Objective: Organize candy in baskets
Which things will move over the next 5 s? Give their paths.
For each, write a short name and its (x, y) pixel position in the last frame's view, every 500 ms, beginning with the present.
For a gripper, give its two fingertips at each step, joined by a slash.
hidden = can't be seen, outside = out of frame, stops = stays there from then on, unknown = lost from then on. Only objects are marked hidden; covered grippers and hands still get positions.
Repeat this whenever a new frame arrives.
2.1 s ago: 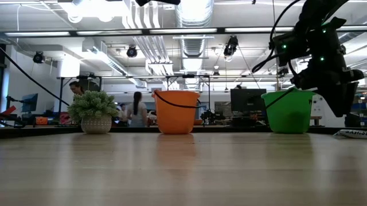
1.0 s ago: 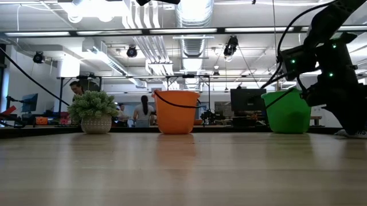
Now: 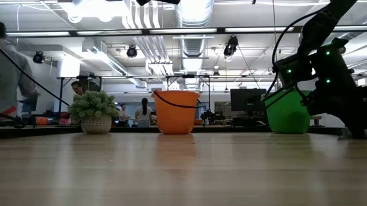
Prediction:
white wrapped candy bar: (354, 133) (325, 103) (296, 73) (291, 70) (286, 66) (275, 65) (252, 63) (225, 54) (204, 39) (194, 35) (190, 35)
robot's left gripper: (179, 2)/outside (176, 7)/outside (166, 19)/(166, 14) (150, 32)/(152, 29) (142, 38)/(145, 37) (140, 47)/(145, 47) (140, 48)/(144, 48) (139, 50)/(144, 52) (167, 37)/(170, 33) (168, 51)/(172, 46) (176, 33)/(178, 26)
robot's right gripper: outside (343, 109)/(343, 109) (297, 75)/(297, 75) (286, 71)/(286, 71) (283, 68)/(283, 68) (283, 66)/(283, 66) (252, 65)/(252, 65) (222, 51)/(222, 51) (203, 41)/(203, 41) (191, 34)/(191, 34) (191, 36)/(191, 36)

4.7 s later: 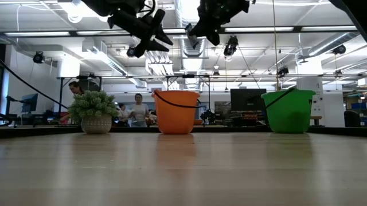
white wrapped candy bar: (192, 36) (189, 35) (186, 33) (185, 33) (184, 33) (182, 35) (173, 57) (174, 75) hidden hidden hidden
robot's left gripper: (169, 50)/(173, 45) (178, 33)/(180, 26) (183, 32)/(184, 24) (186, 31)/(186, 23) (186, 27)/(186, 26) (184, 28)/(184, 28) (175, 54)/(175, 54) (179, 69)/(179, 69) (181, 77)/(182, 75) (177, 81)/(179, 76) (144, 68)/(145, 61)
robot's right gripper: (191, 35)/(191, 36) (187, 35)/(187, 35) (186, 33)/(186, 33) (183, 31)/(183, 31) (183, 31)/(184, 32) (184, 32)/(186, 37) (201, 46)/(205, 52) (205, 51)/(209, 56) stops

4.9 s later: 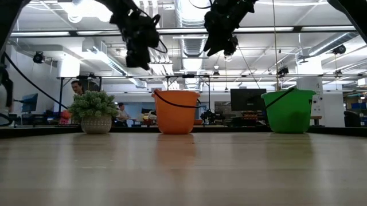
robot's left gripper: (149, 69)/(151, 63) (123, 56)/(126, 50) (113, 39)/(113, 31) (66, 25)/(63, 14) outside outside outside outside outside outside outside
robot's right gripper: (206, 51)/(208, 56) (206, 52)/(208, 56) (209, 53)/(211, 57) (212, 53)/(215, 57) (205, 46)/(208, 51) (202, 42)/(206, 49) (200, 37)/(204, 44) (198, 30)/(201, 38) (204, 23)/(206, 31) (207, 9)/(209, 18) (207, 7)/(209, 16)

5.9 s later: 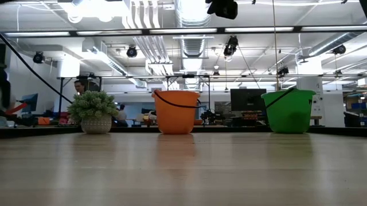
robot's right gripper: (209, 3)/(210, 12) outside/(211, 5) outside outside outside outside outside outside outside outside outside

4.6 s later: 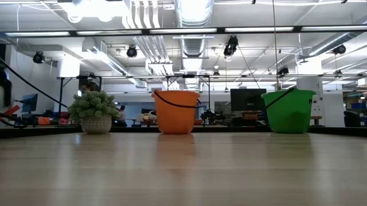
red candy packet: hidden hidden hidden (244, 23) (253, 38) (260, 56) (274, 78) hidden hidden hidden hidden
robot's left gripper: outside outside outside (149, 4)/(153, 3) (145, 18)/(149, 18) (143, 27)/(147, 29) (140, 33)/(144, 35) (140, 33)/(143, 35) (127, 43)/(130, 45) (99, 54)/(103, 54) (80, 50)/(85, 47)
robot's right gripper: outside outside outside (247, 30)/(247, 31) (256, 41)/(256, 41) (264, 58)/(264, 58) (277, 79)/(278, 79) (283, 82)/(286, 82) (274, 77)/(278, 78) (253, 71)/(257, 74) (248, 70)/(251, 73)

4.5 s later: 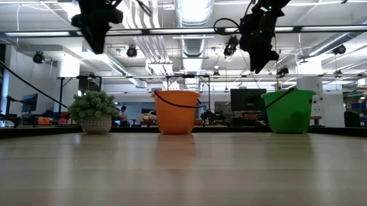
robot's left gripper: (99, 54)/(103, 54) (80, 50)/(85, 47) (37, 53)/(42, 52) outside outside outside outside outside outside outside outside
robot's right gripper: (253, 71)/(257, 74) (248, 70)/(251, 73) (248, 70)/(251, 73) (245, 69)/(248, 72) (241, 67)/(244, 69) (241, 58)/(243, 61) (241, 43)/(243, 47) (245, 28)/(246, 33) stops

